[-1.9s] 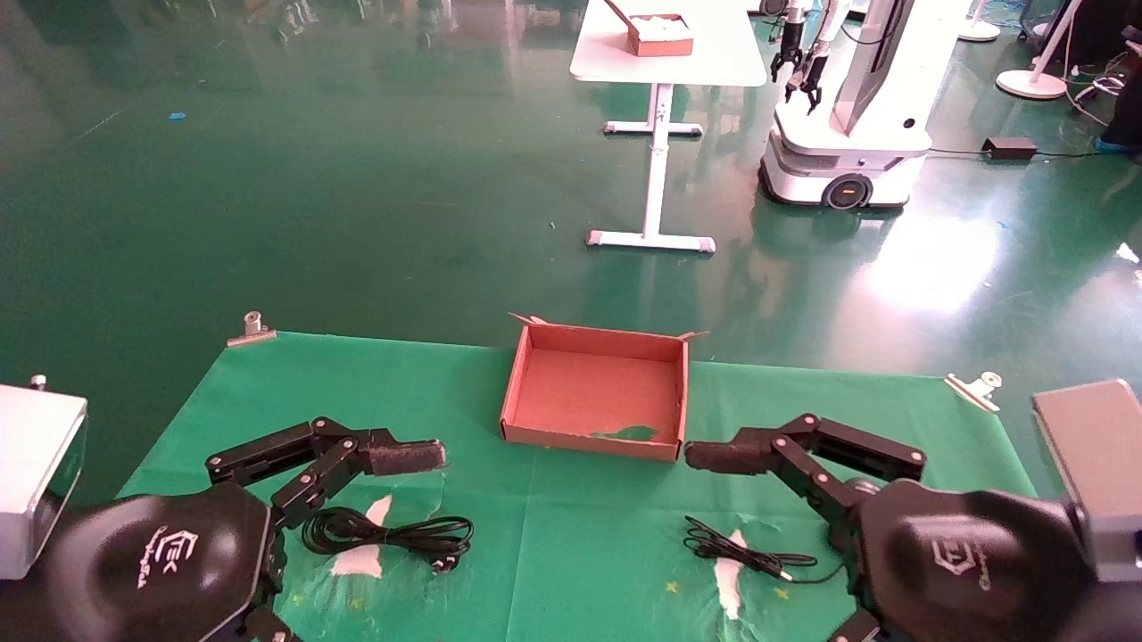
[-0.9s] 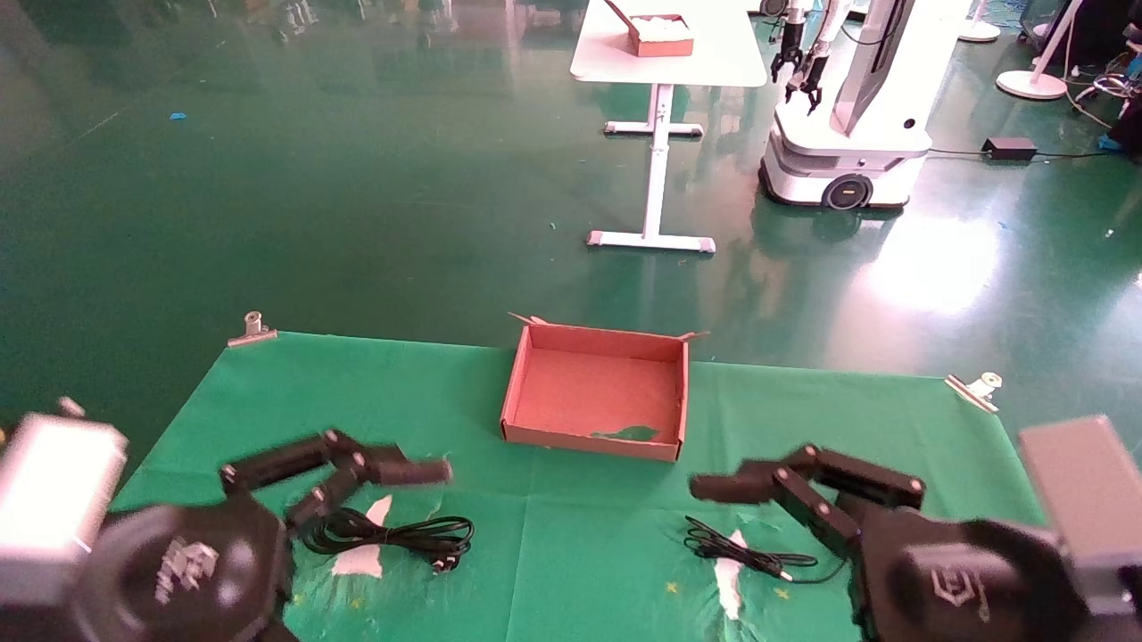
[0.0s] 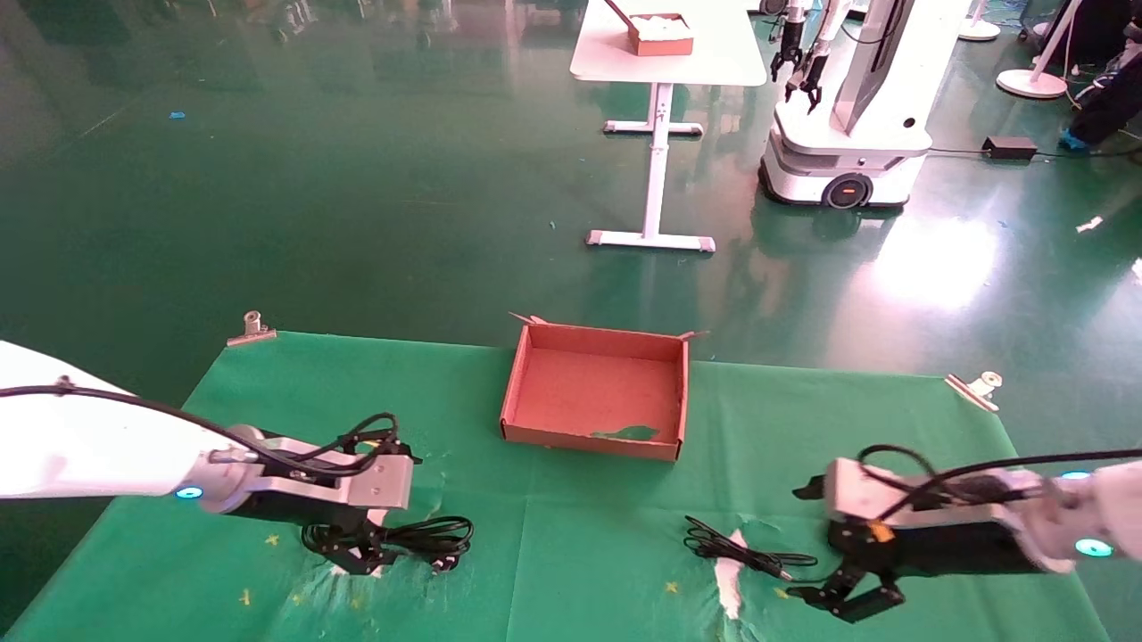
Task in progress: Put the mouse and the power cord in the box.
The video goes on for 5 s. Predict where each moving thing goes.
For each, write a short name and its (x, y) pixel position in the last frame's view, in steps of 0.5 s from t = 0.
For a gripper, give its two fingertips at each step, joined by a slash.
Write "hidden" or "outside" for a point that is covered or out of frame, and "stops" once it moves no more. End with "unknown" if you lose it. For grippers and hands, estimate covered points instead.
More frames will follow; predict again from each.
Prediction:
black bundled power cord: (387, 537) (387, 537) (387, 537) (387, 537) (391, 534) (396, 531) (413, 411) (429, 291) (446, 171) (458, 239) (487, 301)
black wired mouse: (856, 514) hidden hidden hidden hidden hidden hidden hidden (555, 398) (587, 396) (613, 394)
robot's left gripper: (407, 552)/(421, 480) (386, 555)/(401, 487) (375, 555)/(390, 488) (372, 555)/(389, 490) (379, 548)/(391, 497) (386, 535)/(392, 510) (380, 532)/(382, 521) (383, 446)/(381, 437) (439, 240)/(434, 232) (429, 264)/(425, 255) (479, 316)/(477, 307)
robot's right gripper: (787, 571)/(795, 497) (767, 573)/(771, 503) (773, 579)/(778, 509) (778, 578)/(784, 511) (774, 569)/(778, 519) (771, 556)/(773, 533) (765, 540)/(766, 532) (759, 421)/(760, 415) (661, 317)/(663, 311) (623, 367)/(625, 362) (644, 344)/(647, 335)

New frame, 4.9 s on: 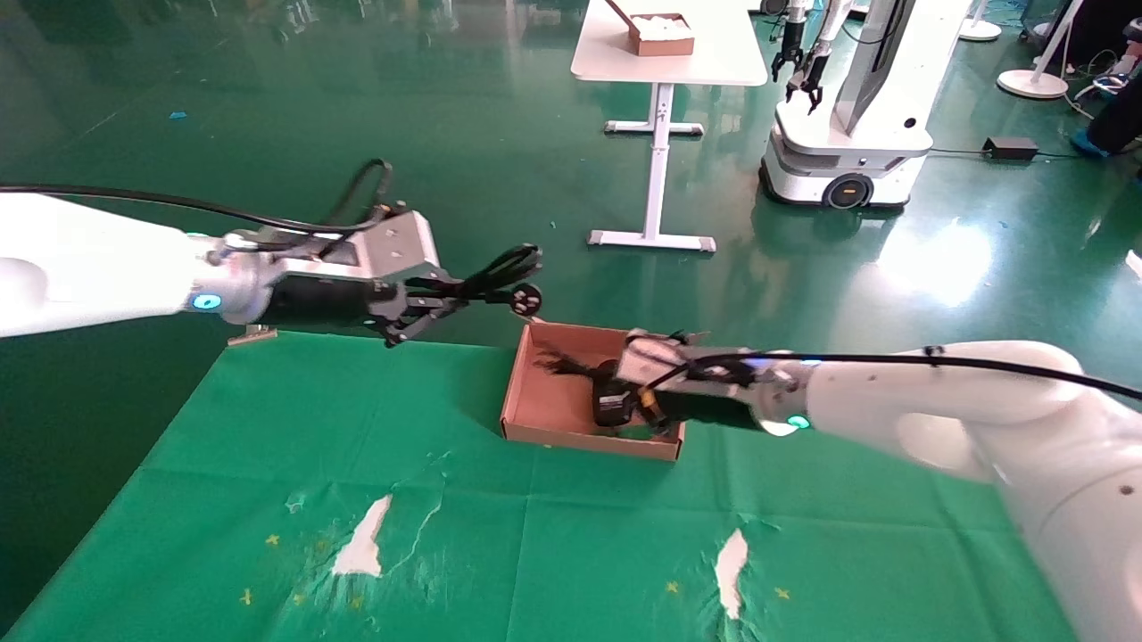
black bundled power cord: (468, 292) (566, 335) (624, 358) (624, 346) (605, 416) stops
robot's left gripper: (465, 309)/(464, 300) (549, 351)/(549, 341) (599, 370)/(601, 361) (607, 327)/(609, 317) (607, 376)/(609, 348) (609, 452)/(596, 391) (579, 494)/(555, 408) (500, 558)/(482, 438) outside/(424, 483) outside/(426, 481) (429, 640)/(428, 480)
robot's right gripper: (628, 360)/(631, 353) (730, 240)/(742, 218) (826, 206)/(855, 146) (873, 224)/(912, 144) (854, 235)/(894, 153) (804, 276)/(842, 194) (759, 346)/(793, 257) (718, 474)/(740, 360) (695, 635)/(702, 473) (696, 627)/(704, 468) (697, 617)/(705, 462)

